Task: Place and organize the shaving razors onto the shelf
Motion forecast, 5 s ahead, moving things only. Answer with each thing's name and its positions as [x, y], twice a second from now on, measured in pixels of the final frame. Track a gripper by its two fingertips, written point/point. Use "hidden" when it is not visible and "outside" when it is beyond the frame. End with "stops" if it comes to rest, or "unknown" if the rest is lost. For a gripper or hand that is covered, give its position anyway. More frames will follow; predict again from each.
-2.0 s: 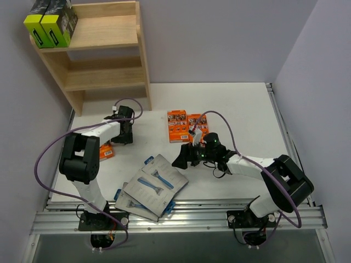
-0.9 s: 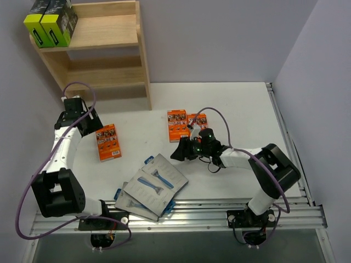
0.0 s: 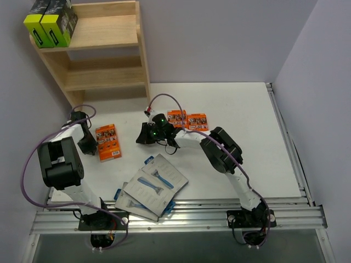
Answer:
orange razor box: [109, 142] [115, 141] [122, 139] [120, 140] [120, 140] [120, 140] [128, 139] [135, 138] [139, 140] [143, 142] [143, 142]
robot's left gripper: [93, 154]/[93, 154] [112, 148]/[112, 148] [123, 137]/[123, 137] [113, 136]/[120, 135] [103, 145]/[105, 144] [108, 149]/[109, 148] [117, 148]/[117, 148] [124, 143]/[124, 143] [135, 134]/[135, 134] [137, 136]/[137, 136] [133, 141]/[135, 141]
robot's right gripper: [136, 142]/[137, 142] [132, 142]/[133, 141] [136, 148]/[138, 148] [136, 154]/[139, 153] [140, 138]/[141, 138] [138, 141]/[139, 141] [138, 144]/[139, 144] [144, 148]/[145, 148] [141, 148]/[142, 148] [139, 139]/[142, 139] [152, 135]/[161, 136]

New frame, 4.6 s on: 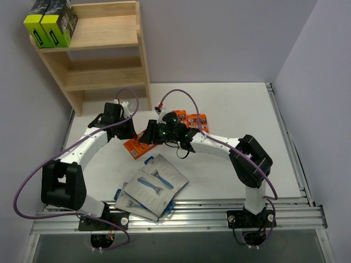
orange razor box: [143, 142] [143, 142] [144, 142] [144, 142] [142, 143] [139, 148] [136, 152] [134, 154] stops
robot's left gripper: [136, 136]/[137, 136] [133, 142]/[135, 142] [135, 144]/[137, 144] [130, 139]/[134, 138] [128, 130]/[130, 129] [135, 137]/[137, 137] [138, 137]/[139, 137] [139, 137]/[141, 137] [140, 137]/[141, 137] [131, 134]/[140, 135] [121, 127]/[131, 127]
robot's right gripper: [140, 140]/[145, 140] [153, 136]/[162, 138] [155, 132]/[168, 138] [157, 128]/[167, 135] [155, 130]/[163, 137] [155, 134]/[160, 139] [152, 140]/[156, 143] [153, 145]/[154, 146] [152, 145]/[153, 145] [152, 145]/[153, 146] [156, 144]/[157, 144]

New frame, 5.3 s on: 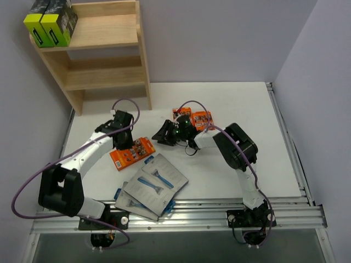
orange razor box: [132, 153] [133, 154] [133, 154] [133, 153] [132, 151] [132, 143] [141, 140] [147, 137] [146, 137] [143, 139] [144, 140]
robot's left gripper: [129, 148]/[129, 148] [131, 158]/[131, 158] [133, 156]/[133, 156] [133, 154]/[133, 154] [132, 151]/[134, 151] [117, 119]/[130, 116] [107, 129]/[122, 127] [104, 134]/[121, 129] [118, 140]/[131, 130] [125, 138]/[134, 127] [129, 139]/[135, 132]
robot's right gripper: [153, 139]/[158, 142] [150, 139]/[157, 142] [143, 144]/[148, 146] [146, 146]/[148, 147] [146, 144]/[148, 145] [143, 126]/[144, 126] [143, 123]/[144, 123] [140, 135]/[142, 134] [137, 135]/[138, 134] [134, 136]/[135, 136] [132, 139]/[134, 138]

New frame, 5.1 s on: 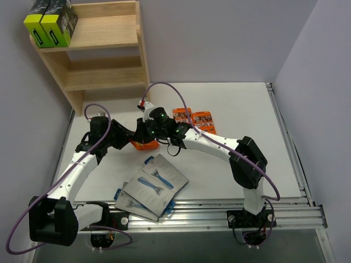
orange razor box: [144, 140] [143, 141] [140, 140] [129, 140] stops
robot's left gripper: [130, 139]/[135, 133] [130, 143]/[134, 138] [127, 140]/[131, 136] [115, 103]/[115, 103] [103, 107]/[106, 106] [103, 143]/[109, 139] [101, 153]/[106, 149] [102, 152]/[106, 148] [104, 151]/[108, 147] [105, 152]/[109, 148] [108, 149]/[108, 149]
robot's right gripper: [132, 139]/[134, 139] [132, 143]/[137, 141] [143, 139]/[154, 134] [171, 128]/[181, 126] [172, 130]/[182, 129] [167, 137]/[175, 136] [165, 138]/[173, 137] [165, 139]/[172, 139] [164, 140]/[172, 140] [165, 141]/[172, 141] [166, 143]/[173, 143]

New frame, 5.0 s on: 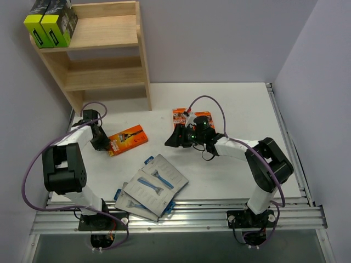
orange razor box: [127, 140] [130, 137] [134, 134] [135, 136] [137, 138] stops
robot's left gripper: [107, 149]/[108, 149] [109, 141]/[109, 140] [117, 135]/[117, 135] [117, 131]/[117, 131] [115, 148]/[120, 145] [116, 151]/[121, 148] [116, 151]/[121, 148] [116, 151]/[121, 148] [119, 149]/[120, 149] [119, 149]/[119, 149] [122, 144]/[122, 144]
robot's right gripper: [166, 143]/[173, 143] [160, 144]/[169, 144] [147, 142]/[156, 149] [143, 136]/[151, 145] [148, 137]/[154, 145] [155, 136]/[160, 144] [157, 136]/[161, 145] [157, 137]/[162, 145] [159, 137]/[162, 145] [159, 138]/[163, 146] [148, 142]/[153, 150]

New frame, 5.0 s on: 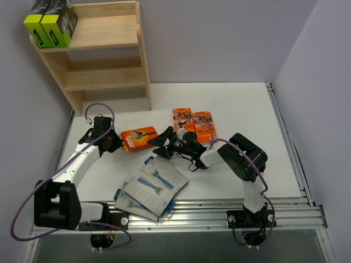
orange razor box: [139, 139] [141, 140] [143, 138] [144, 137] [145, 133] [146, 130] [150, 128] [147, 124] [143, 123] [142, 120] [139, 118]
robot's left gripper: [122, 144]/[122, 144] [125, 145]/[125, 145] [127, 141]/[127, 141] [130, 141]/[130, 141] [131, 148]/[131, 148] [132, 151]/[133, 150] [115, 140]/[127, 133] [124, 138]/[136, 133] [123, 140]/[133, 133] [130, 132]/[133, 129] [130, 133]/[131, 131]
robot's right gripper: [148, 142]/[153, 150] [142, 143]/[147, 152] [139, 146]/[145, 155] [138, 138]/[143, 148] [144, 137]/[145, 141] [145, 135]/[146, 137] [152, 133]/[154, 136] [147, 129]/[149, 131] [145, 129]/[147, 130] stops

